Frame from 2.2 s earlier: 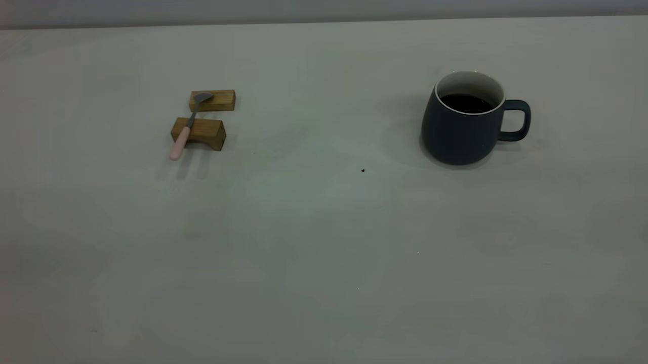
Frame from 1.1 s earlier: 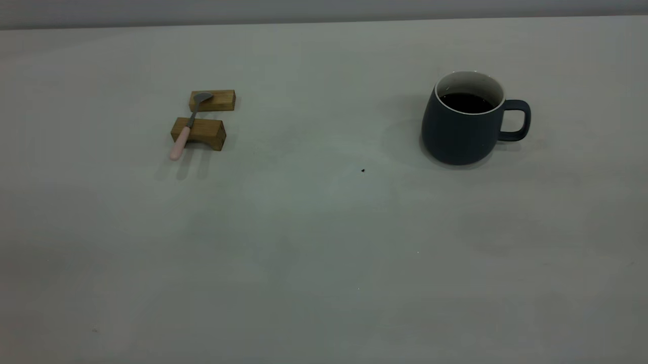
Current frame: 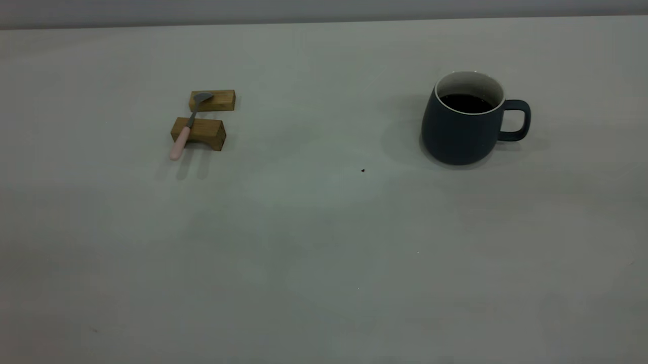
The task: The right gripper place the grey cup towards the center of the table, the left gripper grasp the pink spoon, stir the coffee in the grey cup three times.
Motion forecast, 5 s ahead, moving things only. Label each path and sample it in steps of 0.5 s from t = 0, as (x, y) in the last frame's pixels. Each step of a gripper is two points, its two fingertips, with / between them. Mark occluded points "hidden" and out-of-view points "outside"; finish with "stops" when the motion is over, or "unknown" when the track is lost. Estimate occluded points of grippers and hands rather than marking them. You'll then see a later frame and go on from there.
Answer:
dark grey cup with coffee: (470, 118) (470, 118) (470, 118) (470, 118) (470, 118) (470, 118) (449, 116) (397, 120) (341, 124) (319, 125) (319, 125)
robot's right gripper: outside outside (612, 51)/outside (562, 99)/(575, 77) (516, 113)/(517, 91) (512, 118)/(510, 94) (483, 127)/(483, 103) (406, 129)/(406, 103) (349, 122)/(352, 95) (354, 84)/(356, 57) outside

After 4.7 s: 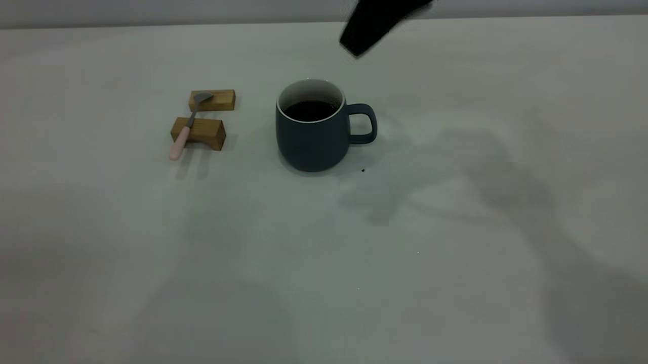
robot's right gripper: (347, 37)/(358, 31) outside outside outside outside outside stops

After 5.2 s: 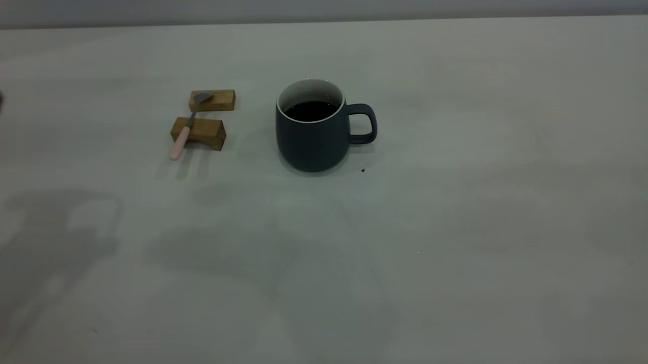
pink-handled spoon: (188, 127) (188, 127) (188, 127) (188, 127) (205, 94) (234, 41) (268, 25) (301, 20) (317, 48) (316, 68) (326, 80)
robot's left gripper: outside/(2, 105) (99, 114)/(142, 113) (145, 143)/(184, 144) (155, 155)/(188, 155) (166, 150)/(179, 149) (228, 56)/(240, 46) outside outside (343, 5)/outside (335, 50)/(334, 45) (343, 44)/(340, 38)

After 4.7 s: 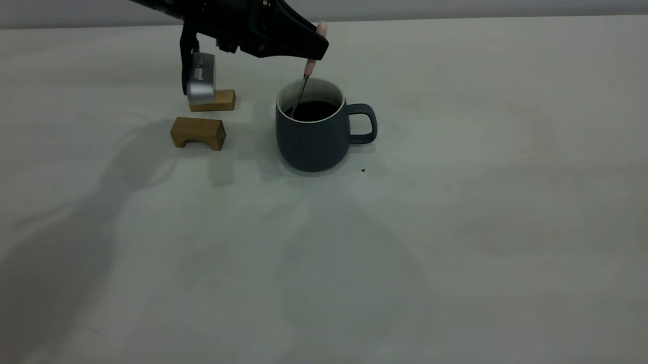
pink-handled spoon: (307, 77) (341, 82) (340, 88) (331, 94) (322, 100) (315, 94) (316, 94) (320, 96) (323, 99) (326, 101) (329, 103)
robot's left gripper: (324, 49)/(322, 44) (368, 54)/(365, 48) (338, 74)/(338, 68) (348, 54)/(346, 49) (344, 77)/(344, 71) (325, 67)/(323, 63) (350, 73)/(348, 68) (344, 97)/(345, 85) (298, 117)/(328, 77) (231, 49)/(259, 30) outside

